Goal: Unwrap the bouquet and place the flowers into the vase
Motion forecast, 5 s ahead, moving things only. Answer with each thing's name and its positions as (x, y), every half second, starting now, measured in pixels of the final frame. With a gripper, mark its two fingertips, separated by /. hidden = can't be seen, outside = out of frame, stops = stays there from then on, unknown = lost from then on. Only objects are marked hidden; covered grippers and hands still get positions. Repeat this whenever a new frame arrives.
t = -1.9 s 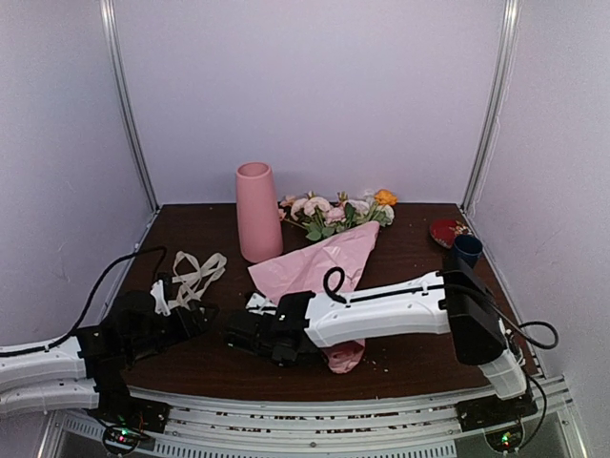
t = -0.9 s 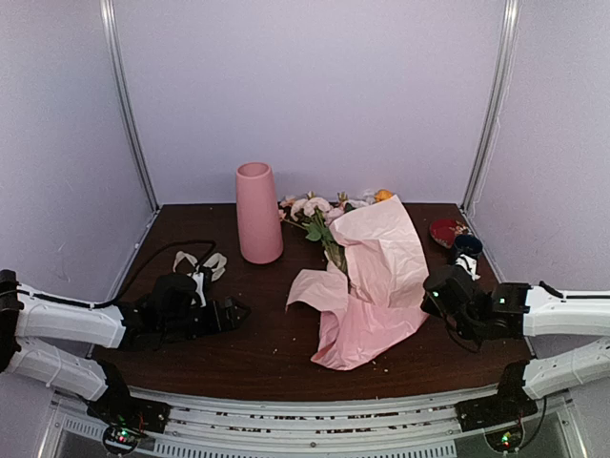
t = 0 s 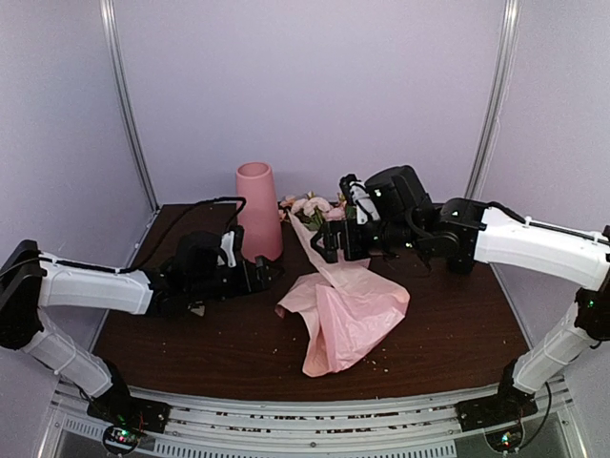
pink wrapping paper: (345, 301) (347, 296) (356, 294) (370, 296) (377, 302) (381, 305) (381, 305) (372, 305) (362, 307) (356, 316) (351, 331)
robot's left gripper: (256, 278)/(283, 270) (291, 262)/(315, 256) (294, 261)/(317, 255) (253, 271)/(281, 265) (238, 305)/(262, 290) (276, 316)/(293, 289) (288, 310)/(298, 292) (277, 267)/(278, 266) (245, 275)/(245, 275) (226, 302)/(237, 297) (207, 272)/(231, 263)
robot's right gripper: (313, 242)/(352, 237) (300, 228)/(332, 223) (333, 214)/(333, 214) (444, 240)/(444, 240) (463, 268)/(464, 268) (463, 264)/(463, 264) (462, 262)/(462, 262) (467, 260)/(468, 260) (472, 289)/(472, 289) (459, 294)/(480, 310) (454, 208)/(484, 230)

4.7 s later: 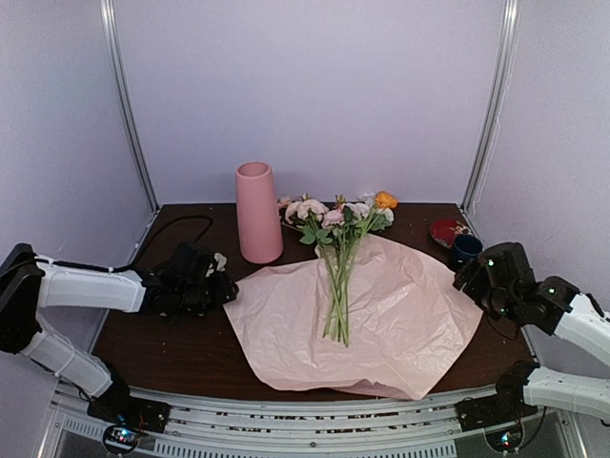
pink wrapping paper: (355, 320) (350, 334) (352, 334) (350, 332) (347, 334) stops
pink flower stem: (345, 251) (345, 251) (345, 251) (345, 251) (345, 251) (345, 251) (347, 246) (360, 224) (383, 197) (391, 177) (335, 147)
robot's left gripper: (219, 295)/(236, 287) (220, 263)/(242, 259) (267, 310)/(270, 310) (251, 302)/(260, 302) (189, 208)/(221, 214) (173, 215)/(207, 225) (174, 217)/(209, 228) (175, 218)/(210, 229) (179, 222)/(214, 233) (193, 224)/(228, 234) (267, 194)/(285, 207)
robot's right gripper: (458, 273)/(483, 294) (429, 211)/(458, 228) (397, 299)/(417, 305) (390, 277)/(410, 284) (352, 293)/(365, 295) (343, 300)/(350, 302) (349, 295)/(349, 295) (357, 287)/(357, 287) (377, 255)/(378, 255) (386, 256)/(386, 256) (357, 258)/(358, 258)

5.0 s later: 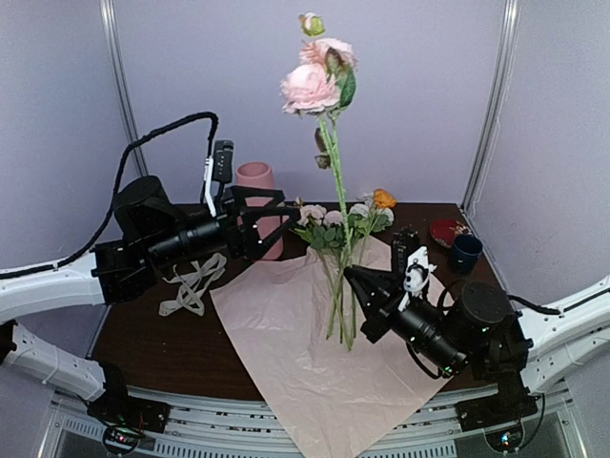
pink flower stem: (330, 145) (321, 148) (321, 151) (318, 142) (302, 119) (231, 66) (207, 52) (222, 72) (232, 98) (244, 135) (249, 148)
robot's left gripper: (281, 194)/(298, 212) (320, 208)/(332, 233) (342, 215)/(347, 228) (343, 213)/(344, 214) (331, 182)/(332, 183) (237, 77)/(238, 77) (201, 57)/(203, 56) (226, 79)/(227, 78) (238, 109)/(239, 109) (243, 157)/(252, 156) (207, 143)/(237, 139)
robot's right gripper: (349, 269)/(350, 269) (336, 281)/(337, 280) (337, 282)/(337, 282) (342, 286)/(343, 285) (319, 290)/(364, 264) (379, 245)/(422, 239) (396, 236)/(437, 237) (392, 223)/(433, 225) (377, 221)/(419, 224) (371, 226)/(412, 233) (369, 225)/(409, 230)

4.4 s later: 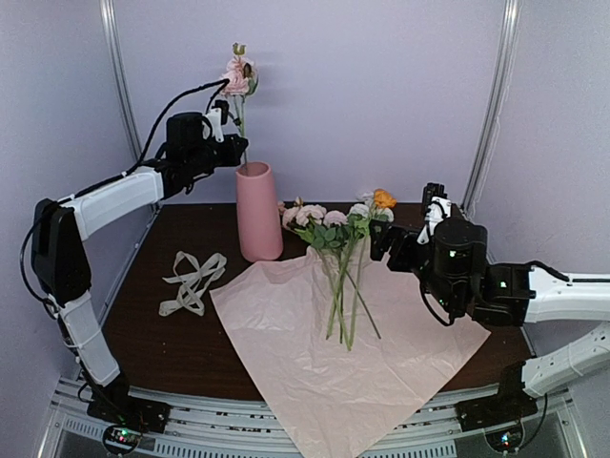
pink flower stem: (243, 132) (248, 144) (253, 157) stops
orange flower stem: (363, 254) (363, 254) (363, 254) (363, 254) (363, 254) (370, 239) (376, 178) (336, 143) (330, 142) (321, 145) (311, 149)
robot's left gripper: (244, 144)/(247, 144) (224, 147)/(252, 145) (175, 194)/(205, 191) (193, 224)/(223, 228) (192, 223)/(222, 229) (193, 222)/(222, 228) (229, 177)/(260, 190) (290, 157)/(309, 172) (307, 158)/(318, 172) (316, 161)/(313, 176) (318, 167)/(315, 175)
robot's right gripper: (372, 223)/(413, 230) (370, 229)/(411, 234) (367, 247)/(389, 249) (356, 267)/(373, 271) (355, 265)/(364, 269) (361, 266)/(361, 267) (367, 207)/(368, 207) (338, 233)/(339, 233) (337, 243)/(338, 242) (329, 251)/(330, 251) (325, 256)/(326, 255)

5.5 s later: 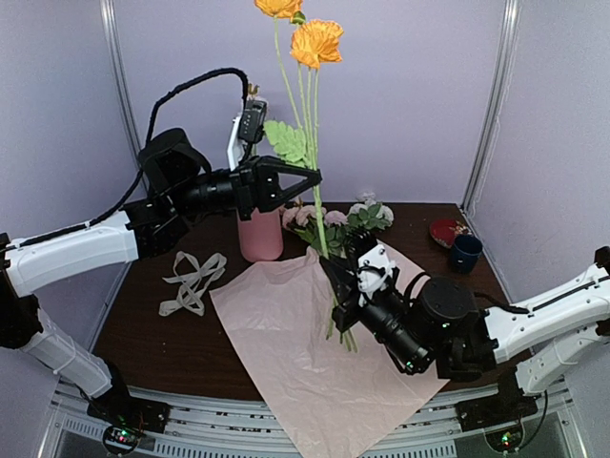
orange flower stem: (311, 152) (254, 101) (193, 41) (212, 62) (226, 100) (231, 121) (233, 133) stops
robot's left gripper: (318, 175)/(318, 176) (260, 103)/(261, 103) (196, 40)/(197, 40) (218, 56)/(219, 56) (239, 122)/(240, 122) (242, 145)/(243, 145) (236, 149)/(251, 147) (200, 150)/(233, 142) (177, 221)/(209, 221) (198, 224)/(227, 233) (200, 225)/(228, 235)
robot's right gripper: (322, 260)/(324, 259) (351, 217)/(398, 205) (384, 219)/(424, 218) (385, 221)/(424, 222) (381, 225)/(420, 225) (379, 228)/(418, 227) (376, 231)/(416, 229) (374, 216)/(415, 214) (343, 238)/(370, 234) (349, 278)/(368, 275) (352, 284)/(360, 282)

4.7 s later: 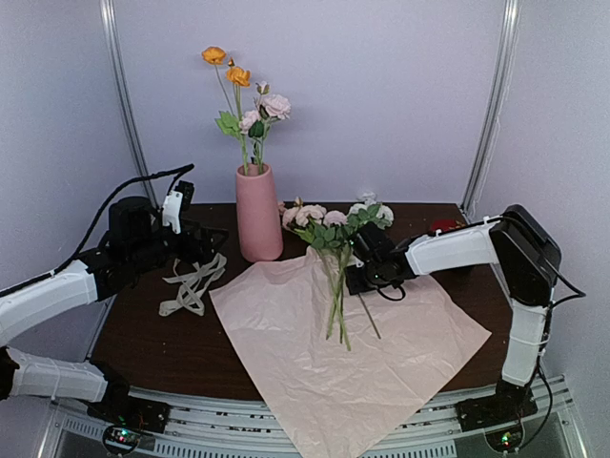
cream rose stem: (332, 256) (336, 249) (340, 242) (367, 180) (365, 115) (306, 140) (298, 138) (295, 141) (296, 141) (283, 131) (191, 43)
robot's left gripper: (199, 225)/(227, 234) (200, 226)/(228, 235) (196, 221)/(224, 230) (174, 215)/(202, 218) (244, 191)/(270, 201) (288, 168)/(306, 187) (312, 164)/(323, 183) (320, 166)/(324, 179) (326, 175)/(326, 176) (315, 164)/(316, 165) (199, 51)/(201, 51)
robot's right gripper: (349, 283)/(365, 279) (353, 285)/(358, 284) (360, 266)/(361, 266) (383, 213)/(384, 213) (372, 200)/(373, 200) (347, 248)/(348, 247) (336, 253)/(337, 252) (334, 254)/(335, 253) (334, 254)/(335, 253) (320, 230)/(369, 204) (383, 208)/(423, 205)

